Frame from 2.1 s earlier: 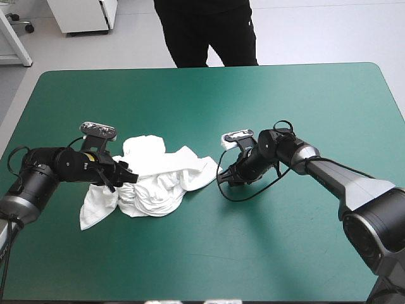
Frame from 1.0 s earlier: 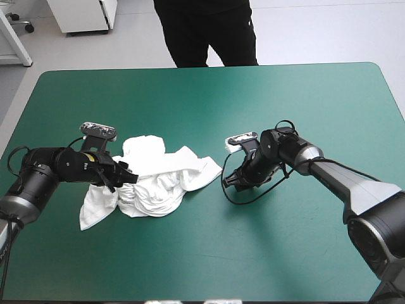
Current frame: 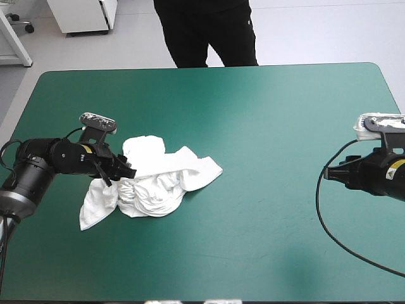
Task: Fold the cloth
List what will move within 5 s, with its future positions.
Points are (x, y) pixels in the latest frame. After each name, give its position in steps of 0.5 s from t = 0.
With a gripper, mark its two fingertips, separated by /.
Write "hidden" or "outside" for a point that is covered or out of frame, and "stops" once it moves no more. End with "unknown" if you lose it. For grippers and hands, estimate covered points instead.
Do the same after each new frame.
white T-shirt: (149, 181) (149, 181) (170, 189) (195, 198) (215, 210) (218, 212) stops
left gripper: (106, 158)/(125, 161) (117, 172)/(136, 180) (145, 183)/(158, 190) (176, 193)/(183, 197) (195, 203)/(200, 206) (195, 183)/(207, 194) (157, 158)/(177, 165) (117, 191)/(140, 194) (120, 216)/(144, 220) (125, 226)/(146, 230) (135, 229)/(140, 230)

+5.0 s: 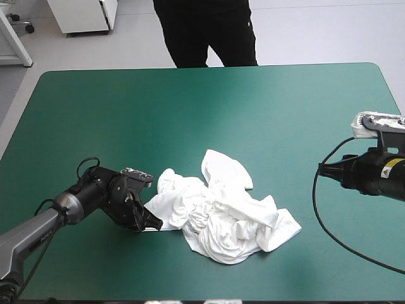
white T-shirt: (219, 212) (219, 212) (219, 212) (219, 212) (222, 210) (225, 208) (228, 195) (230, 152) (227, 117) (212, 119) (211, 156)
left gripper: (135, 229)/(140, 230) (136, 229)/(140, 230) (136, 229)/(140, 230) (136, 228)/(140, 230) (141, 208)/(144, 209) (145, 187)/(149, 188) (137, 149)/(141, 151) (89, 63)/(93, 63) (54, 0)/(59, 0) outside outside
right gripper: (342, 184)/(344, 157) (309, 185)/(306, 161) (291, 222)/(300, 208) (284, 234)/(304, 228) (291, 210)/(304, 205) (298, 186)/(305, 182) (303, 168)/(305, 165) outside outside outside outside

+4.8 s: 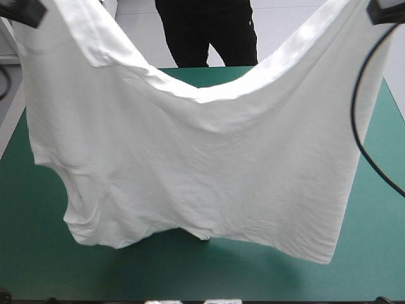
white T-shirt: (204, 146) (227, 179) (227, 181) stops
left gripper: outside (155, 88)/(159, 89) (147, 93)/(157, 94) (139, 98)/(154, 99) (122, 92)/(143, 93) (98, 101)/(120, 100) (99, 166)/(122, 166) (113, 202)/(135, 205) (127, 231)/(144, 235) (137, 234)/(141, 235) (137, 234)/(141, 235)
right gripper: outside (297, 82)/(301, 81) (292, 92)/(302, 91) (286, 102)/(304, 101) (291, 102)/(314, 100) (303, 99)/(326, 96) (303, 115)/(327, 112) (303, 115)/(327, 112) (304, 116)/(329, 114) (308, 129)/(335, 128) (314, 172)/(341, 175)

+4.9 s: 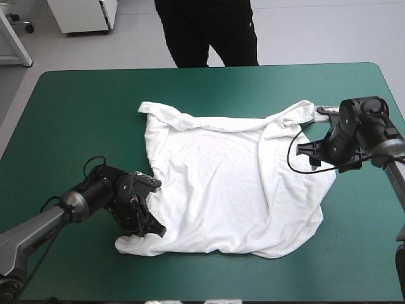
white T-shirt: (226, 183) (226, 183) (226, 183) (225, 158) (225, 131) (221, 102) (202, 116) (217, 176) (235, 175) (235, 179) (235, 182)
left gripper: (137, 234)/(141, 235) (137, 234)/(141, 235) (137, 234)/(141, 235) (128, 171)/(132, 172) (113, 98)/(117, 101) (68, 5)/(73, 9) outside (49, 79)/(54, 84) (122, 91)/(126, 94) (137, 105)/(141, 107) (144, 115)/(154, 117)
right gripper: (313, 168)/(341, 170) (316, 186)/(342, 190) (309, 195)/(334, 200) (318, 158)/(331, 160) (331, 112)/(334, 109) (361, 36)/(364, 30) outside (392, 113)/(397, 105) (338, 111)/(341, 108) (318, 118)/(322, 115) (302, 118)/(313, 117)

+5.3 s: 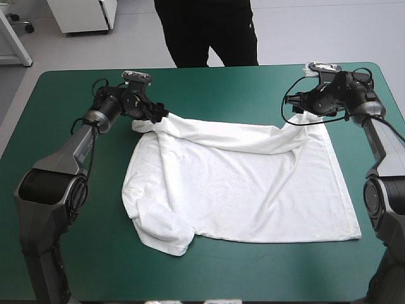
white T-shirt: (235, 182) (235, 182) (235, 182) (235, 182) (235, 182) (226, 180) (188, 171) (159, 163) (150, 160) (145, 158) (145, 158)
left gripper: (140, 117)/(159, 120) (121, 95)/(142, 97) (107, 148)/(131, 151) (99, 179)/(124, 182) (110, 196)/(132, 198) (113, 190)/(117, 191) (67, 151)/(71, 151) (52, 123)/(56, 123) (49, 116)/(61, 117) (47, 115)/(70, 117) (75, 129)/(102, 129)
right gripper: (296, 112)/(318, 113) (304, 114)/(326, 115) (310, 110)/(332, 110) (313, 113)/(336, 112) (315, 116)/(337, 115) (315, 116)/(338, 115) (315, 116)/(338, 115) (314, 116)/(336, 115) stops

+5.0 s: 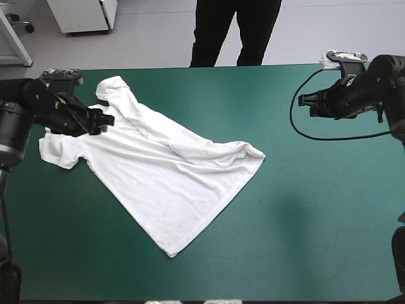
white T-shirt: (145, 158) (145, 158) (145, 158) (145, 158) (145, 158) (145, 158) (145, 158) (145, 158) (145, 158) (144, 153) (143, 146)
left gripper: (76, 129)/(103, 130) (114, 181)/(145, 183) (141, 234)/(169, 239) (154, 243)/(177, 248) (159, 247)/(176, 250) (167, 248)/(171, 250) (167, 248)/(171, 250) (167, 248)/(171, 250) (167, 248)/(171, 250) (157, 224)/(161, 226) (143, 192)/(147, 193)
right gripper: (311, 116)/(334, 115) (309, 115)/(332, 115) (308, 115)/(330, 115) (307, 115)/(330, 115) (306, 115)/(329, 115) (283, 127)/(304, 123) (261, 146)/(283, 140) (253, 156)/(274, 152) (249, 161)/(264, 158) (255, 147)/(259, 146) (254, 130)/(258, 128)

